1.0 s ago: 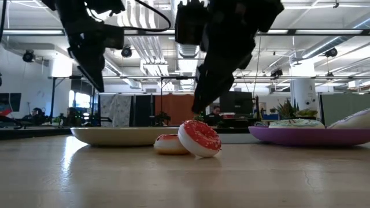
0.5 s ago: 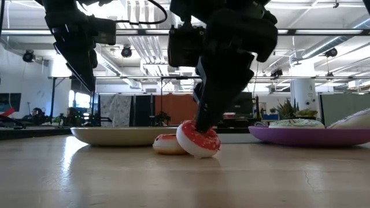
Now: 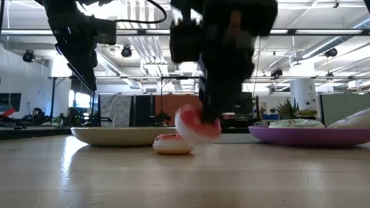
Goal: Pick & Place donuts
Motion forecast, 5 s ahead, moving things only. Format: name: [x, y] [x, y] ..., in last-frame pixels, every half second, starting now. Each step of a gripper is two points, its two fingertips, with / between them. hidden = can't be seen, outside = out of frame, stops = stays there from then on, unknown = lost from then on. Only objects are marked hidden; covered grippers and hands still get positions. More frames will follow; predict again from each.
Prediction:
pink donut with dark drizzle: [173, 144] [173, 144] [173, 144] [173, 144] [173, 144] [169, 134] [161, 116] [141, 124] hidden hidden hidden
robot's left gripper: [94, 86]/[93, 83] [84, 87]/[83, 84] [82, 77]/[82, 74] [81, 71]/[82, 69] [76, 78]/[77, 76] [76, 77]/[77, 76] [75, 77]/[75, 76] [73, 78]/[73, 77] [72, 79]/[71, 78] [76, 77]/[74, 68] [99, 24]/[99, 12]
robot's right gripper: [205, 125]/[205, 125] [160, 106]/[160, 107] [155, 121]/[164, 126] [178, 86]/[179, 91] [170, 110]/[174, 113] [170, 142]/[178, 144] [174, 143]/[176, 144] [136, 105]/[139, 108] [150, 90]/[163, 97] [209, 53]/[218, 66] outside

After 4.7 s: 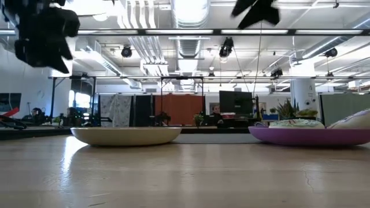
robot's left gripper: [68, 70]/[70, 60] [103, 38]/[103, 26] [90, 21]/[84, 6] [83, 34]/[77, 22] [87, 19]/[80, 5] [88, 38]/[81, 31] [96, 62]/[92, 57] stops
robot's right gripper: [232, 21]/[237, 32] outside/[267, 13] [282, 44]/[282, 57] [290, 66]/[290, 78] [290, 65]/[289, 77] [290, 66]/[289, 78] [290, 66]/[289, 78] [290, 66]/[289, 78] [290, 65]/[289, 76] [300, 45]/[290, 54] [304, 46]/[292, 53]

